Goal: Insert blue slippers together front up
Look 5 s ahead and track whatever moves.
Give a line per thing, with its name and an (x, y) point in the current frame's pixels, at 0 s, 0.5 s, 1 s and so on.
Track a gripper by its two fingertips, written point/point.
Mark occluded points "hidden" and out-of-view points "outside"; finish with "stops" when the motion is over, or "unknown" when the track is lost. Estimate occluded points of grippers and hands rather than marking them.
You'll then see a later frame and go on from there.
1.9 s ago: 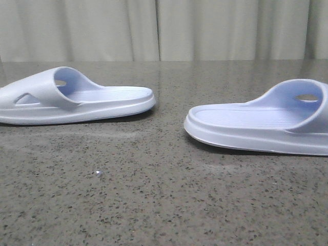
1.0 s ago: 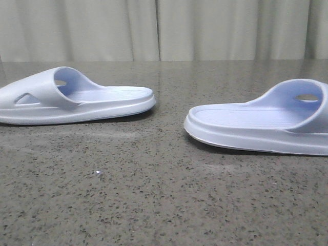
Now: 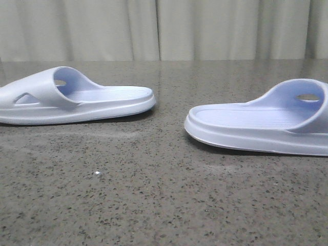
pale blue slipper: (270, 122) (270, 122) (270, 122) (270, 122) (270, 122) (270, 122) (266, 122) (262, 121) stops

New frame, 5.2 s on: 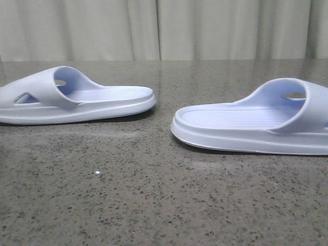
pale blue slipper: (71, 99) (71, 99) (71, 97) (73, 90) (72, 66) (76, 41) (82, 31) (89, 25) (79, 41) (74, 47) (76, 43)
pale blue slipper: (260, 121) (260, 121) (261, 116) (265, 105) (261, 40) (233, 14) (215, 9) (192, 10) (158, 32) (142, 42) (136, 40)
left gripper: outside (2, 81)/(0, 104) (5, 80)/(1, 90) (5, 63)/(1, 72) outside outside outside outside (13, 1)/(5, 8) (15, 1)/(7, 8) (17, 1)/(9, 8)
right gripper: outside outside outside outside outside outside outside (283, 14)/(293, 22) (242, 34)/(250, 42) (219, 43)/(226, 51) (209, 44)/(216, 52)

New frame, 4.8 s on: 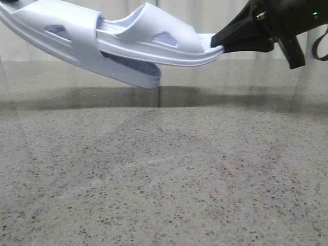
pale blue slipper: (76, 43) (75, 43) (74, 48) (73, 55) (72, 76) (71, 94) (71, 98) stops
pale blue slipper: (137, 39) (134, 41) (135, 49) (137, 61) (129, 70) (120, 72) stops
left gripper: (17, 1)/(9, 8) (17, 1)/(9, 8) (13, 5)/(6, 14) (7, 10)/(2, 22) outside outside outside outside outside outside outside
right gripper: (211, 42)/(218, 50) (206, 46)/(213, 54) (225, 36)/(231, 47) (255, 21)/(260, 35) (263, 13)/(268, 28) (272, 14)/(277, 28) outside outside outside outside outside

